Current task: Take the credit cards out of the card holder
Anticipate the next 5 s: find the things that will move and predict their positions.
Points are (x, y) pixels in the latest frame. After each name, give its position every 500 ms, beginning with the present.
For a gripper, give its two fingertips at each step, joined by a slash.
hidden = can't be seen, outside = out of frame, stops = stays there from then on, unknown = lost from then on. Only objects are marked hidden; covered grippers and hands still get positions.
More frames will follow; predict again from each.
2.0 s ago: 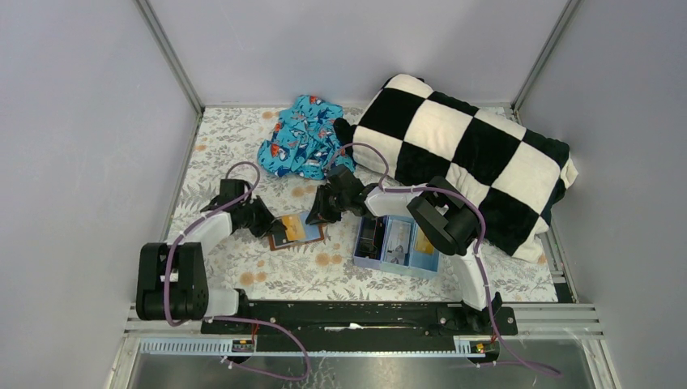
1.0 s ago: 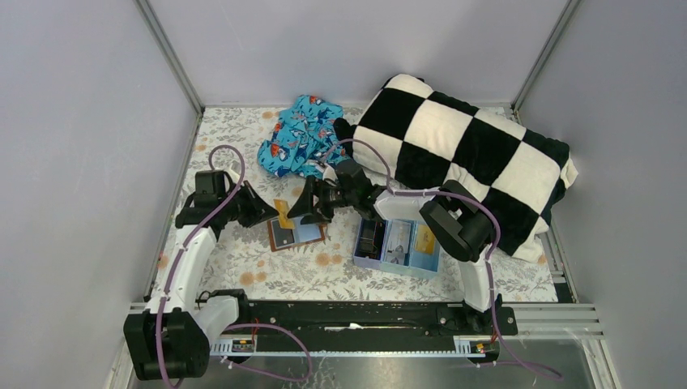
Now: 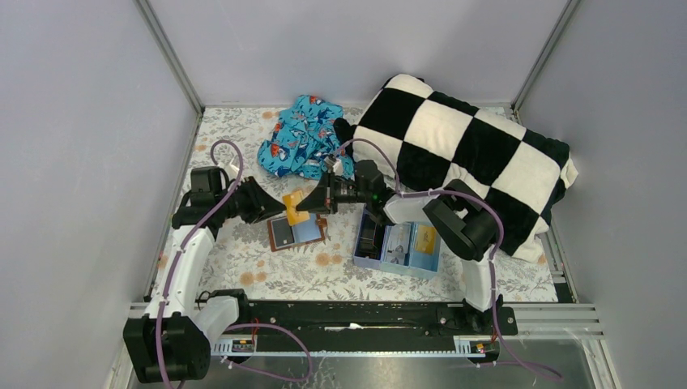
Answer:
yellow credit card: (295, 207) (379, 201) (425, 235) (429, 236) (428, 241) (426, 248) stops
robot's left gripper: (282, 209)/(286, 206) (276, 207)/(286, 200) (278, 205)/(287, 197) (279, 204)/(288, 197) (279, 205)/(288, 198) (279, 206)/(288, 198) (275, 225)/(283, 218) (276, 226)/(280, 222) (273, 227)/(276, 224) stops
robot's right gripper: (298, 209)/(298, 209) (382, 201)/(382, 201) (424, 230)/(424, 230) (429, 233)/(429, 233) (427, 242)/(428, 242) (431, 228)/(441, 231) (334, 216)/(344, 215) (295, 219)/(303, 219) (291, 225)/(298, 225) stops

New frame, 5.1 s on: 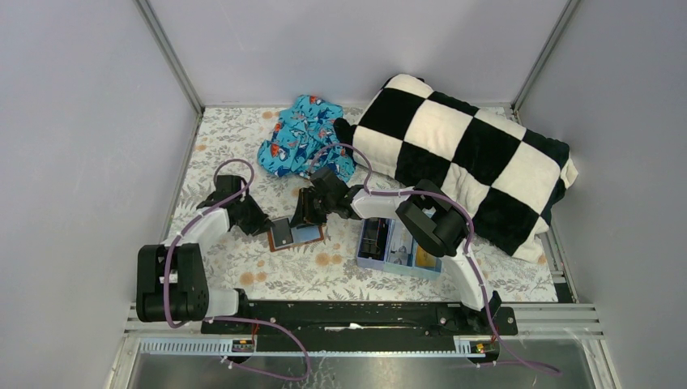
black credit card: (282, 231) (282, 231) (284, 230) (286, 230) (286, 231) (287, 231) (292, 230) (296, 231) stops
robot's left gripper: (271, 228)/(274, 225) (274, 230)/(277, 227) (276, 229)/(279, 225) (278, 228)/(281, 225) (278, 228)/(281, 225) (278, 228)/(281, 225) (277, 229)/(281, 226) (277, 230)/(280, 227) (291, 221)/(295, 217) (291, 230)/(295, 226) (290, 230)/(293, 226)
robot's right gripper: (289, 225)/(296, 225) (289, 225)/(296, 225) (289, 225)/(295, 226) (291, 227)/(292, 227) (292, 228)/(294, 228) (292, 227)/(295, 229) (297, 228)/(297, 228) (304, 229)/(304, 229) stops

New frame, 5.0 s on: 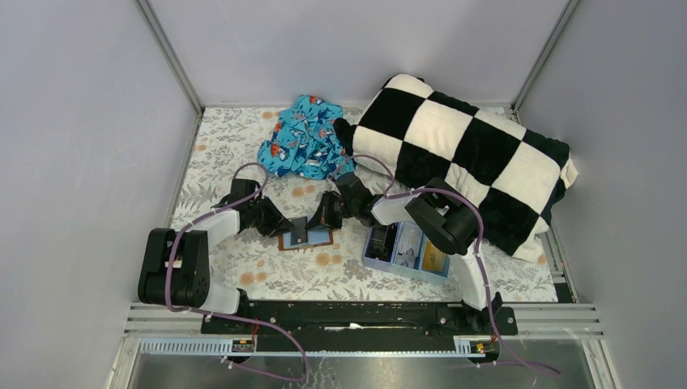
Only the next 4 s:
black credit card: (298, 230) (301, 230) (309, 226) (331, 218) (376, 209) (392, 224) (391, 228) (387, 232) (383, 237)
robot's left gripper: (290, 230)/(293, 226) (290, 230)/(293, 226) (290, 229)/(293, 226) (287, 230)/(291, 227) (279, 210)/(288, 203) stops
robot's right gripper: (306, 227)/(306, 227) (308, 227)/(308, 227) (319, 224)/(319, 224) (325, 215)/(325, 215) (385, 204)/(385, 204) (399, 222)/(399, 222) (395, 226)/(395, 226) (387, 221)/(397, 224) (386, 220)/(390, 221)

